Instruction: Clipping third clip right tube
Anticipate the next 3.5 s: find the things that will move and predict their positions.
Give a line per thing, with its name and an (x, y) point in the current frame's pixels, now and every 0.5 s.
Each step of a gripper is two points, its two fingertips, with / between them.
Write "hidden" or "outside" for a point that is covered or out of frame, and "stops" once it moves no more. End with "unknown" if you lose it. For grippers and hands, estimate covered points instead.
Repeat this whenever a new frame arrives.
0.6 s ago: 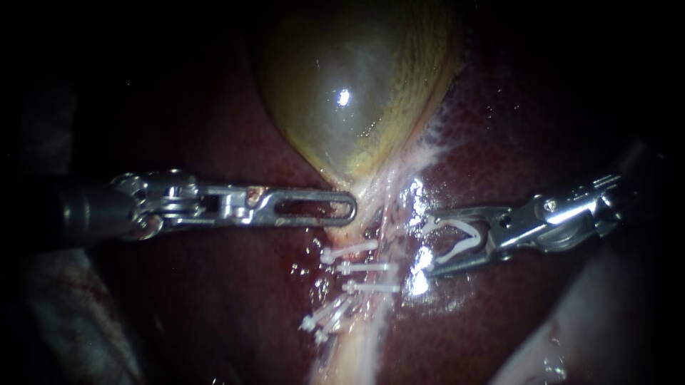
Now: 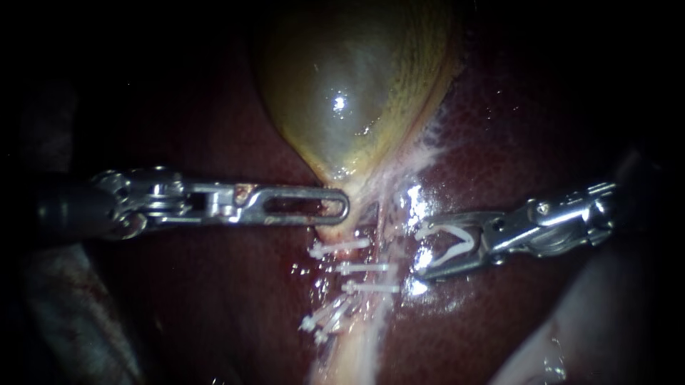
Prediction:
white surgical clip: (447, 245) (428, 239) (408, 233) (391, 230) (378, 228) (369, 230) stops
left gripper: (349, 204)/(347, 209) (343, 208)/(340, 212) (336, 211)/(334, 215) stops
right gripper: (420, 221)/(416, 278) (403, 217)/(397, 270) (385, 213)/(378, 262) (369, 212)/(361, 256) (356, 213)/(349, 251) (347, 218)/(346, 251) (346, 224)/(346, 244) (346, 228)/(346, 237)

